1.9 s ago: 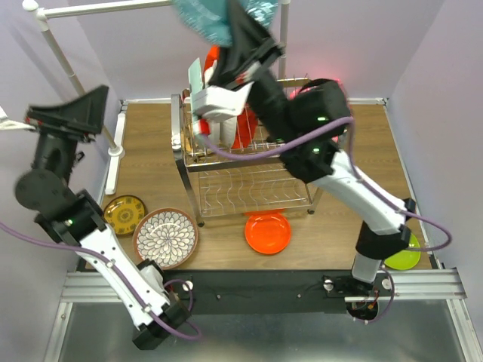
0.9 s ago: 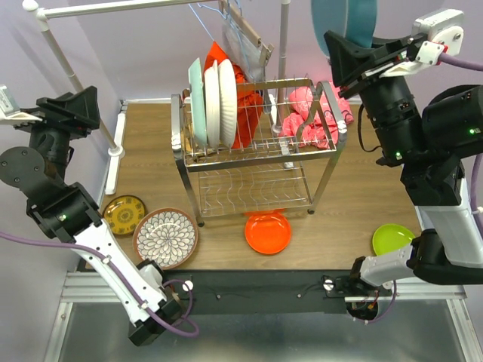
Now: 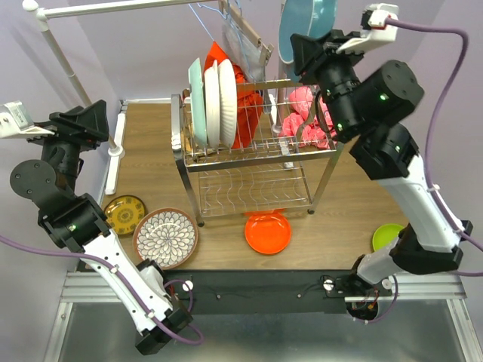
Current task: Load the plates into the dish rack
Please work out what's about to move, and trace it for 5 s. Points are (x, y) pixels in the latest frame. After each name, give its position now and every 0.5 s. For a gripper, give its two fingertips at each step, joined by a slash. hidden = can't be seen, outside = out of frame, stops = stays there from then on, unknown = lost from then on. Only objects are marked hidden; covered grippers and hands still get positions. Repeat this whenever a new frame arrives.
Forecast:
teal plate: (306, 30) (276, 42) (257, 75) (253, 86) (249, 91) (248, 92) (245, 96) (242, 100) (240, 105) stops
robot's left gripper: (79, 104)/(101, 97) (79, 105)/(101, 98) (82, 108)/(103, 102) (84, 112)/(105, 105) (87, 117)/(108, 110) (89, 119)/(110, 112) stops
robot's right gripper: (295, 33)/(302, 33) (268, 45)/(274, 45) (249, 77)/(254, 78) (245, 89)/(250, 90) (239, 91)/(244, 92) (240, 91)/(246, 92) (238, 94)/(243, 95) (234, 103)/(240, 103) (231, 101)/(239, 102) (237, 93)/(241, 93) (241, 92)/(243, 92)

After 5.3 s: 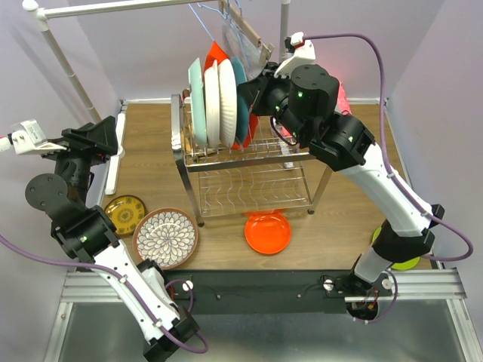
robot's left gripper: (90, 120)/(110, 113) (90, 121)/(111, 114) (90, 121)/(110, 114) (91, 121)/(111, 114) (91, 122)/(111, 115) (92, 122)/(111, 115) (92, 122)/(111, 115) (91, 121)/(111, 114) (91, 121)/(111, 114) (90, 120)/(110, 113) (88, 102)/(104, 91)
robot's right gripper: (239, 84)/(241, 84) (238, 78)/(239, 78) (237, 76)/(238, 76) (236, 75)/(237, 75) (235, 77)/(237, 77) (233, 86)/(235, 86) (233, 90)/(234, 90) (230, 86)/(245, 87) (231, 80)/(247, 81) (259, 90)/(289, 70) (323, 96)/(359, 82)

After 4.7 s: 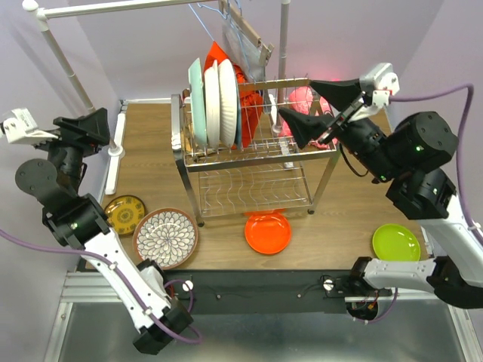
woven bamboo plate: hidden hidden hidden hidden hidden hidden (164, 136) (151, 131) (133, 118) (119, 88) (111, 55)
robot's left gripper: (83, 114)/(102, 105) (117, 100)/(133, 89) (138, 141)/(153, 133) (162, 146)/(174, 140) (173, 148)/(182, 143) (183, 139)/(185, 138) (164, 136)/(164, 136) (139, 132)/(139, 132) (109, 128)/(109, 128) (91, 102)/(91, 102) (77, 75)/(77, 75)
robot's right gripper: (280, 106)/(310, 81) (348, 92)/(386, 86) (371, 101)/(403, 108) (372, 115)/(399, 124) (354, 127)/(377, 133) (350, 128)/(373, 133) (351, 125)/(374, 128) (359, 99)/(386, 97) (357, 77)/(383, 66) (307, 65)/(328, 37) (261, 74)/(279, 35)

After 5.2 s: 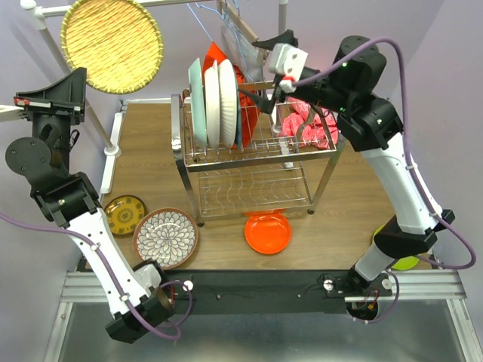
woven bamboo plate: (112, 44) (132, 40) (138, 46) (147, 59) (140, 56) (150, 26) (251, 5) (382, 8) (343, 32) (307, 55) (276, 77)
robot's left gripper: (79, 66)/(79, 66) (95, 59)/(95, 59) (104, 69)/(104, 69) (113, 83)/(113, 83) (106, 83)/(106, 83) (122, 92)/(121, 95) (109, 81)/(122, 91) (85, 74)/(106, 70) (89, 90)/(111, 85) (92, 101)/(113, 94) (94, 113)/(116, 107)
robot's right gripper: (237, 87)/(251, 43) (192, 107)/(200, 64) (162, 106)/(165, 83) (163, 94)/(168, 80) (154, 83)/(155, 82) (158, 50)/(160, 48) outside outside (312, 41)/(315, 41) (298, 66)/(300, 66) (269, 83)/(271, 84)

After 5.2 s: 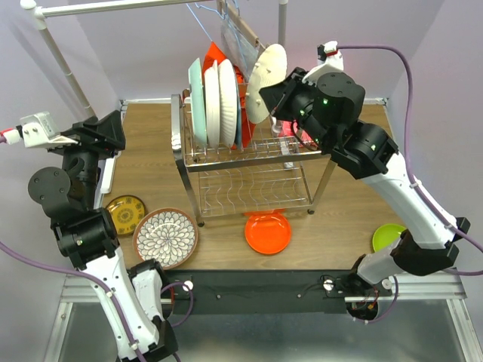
woven bamboo plate: (266, 84) (260, 89) (255, 95) (250, 100) (253, 92) (250, 100) (247, 105) (244, 110) stops
robot's left gripper: (94, 114)/(117, 108) (98, 120)/(119, 114) (100, 123)/(121, 116) (100, 123)/(121, 116) (101, 124)/(122, 117) (101, 124)/(122, 117) (103, 126)/(123, 119) (102, 125)/(122, 118) (93, 113)/(116, 106) (102, 123)/(125, 117) (120, 152)/(141, 145)
robot's right gripper: (262, 88)/(264, 89) (249, 98)/(251, 99) (249, 104)/(251, 104) (243, 104)/(246, 104) (248, 97)/(251, 97) (244, 105)/(246, 105) (238, 110)/(245, 109) (236, 108)/(257, 106) (252, 111)/(282, 98) (279, 173)/(294, 131) (292, 233)/(280, 201)

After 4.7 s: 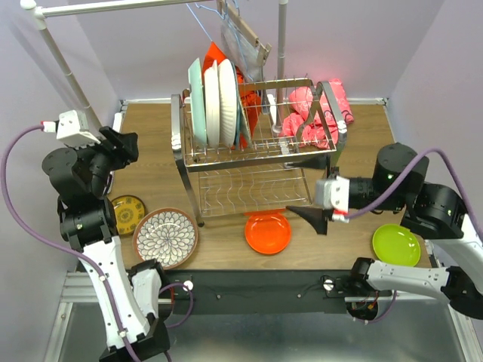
yellow patterned plate: (125, 215) (125, 215) (125, 215) (125, 215) (124, 212) (122, 208) (123, 198) (123, 158) (119, 111) (122, 66) (159, 34)
robot's left gripper: (114, 137)/(136, 131) (122, 173)/(141, 163) (116, 192)/(131, 178) (122, 199)/(134, 188) (128, 197)/(137, 190) (130, 198)/(131, 197) (128, 179)/(129, 178) (124, 141)/(125, 140) (124, 100)/(125, 100) (128, 73)/(130, 73) (157, 54)/(159, 55)
robot's right gripper: (284, 205)/(286, 165) (292, 242)/(276, 213) (289, 244)/(276, 215) (286, 243)/(276, 214) (287, 242)/(278, 212) (289, 241)/(281, 212) (290, 240)/(282, 211) (287, 233)/(282, 203) (275, 212)/(277, 177) (260, 178)/(271, 138) (259, 132)/(281, 94)

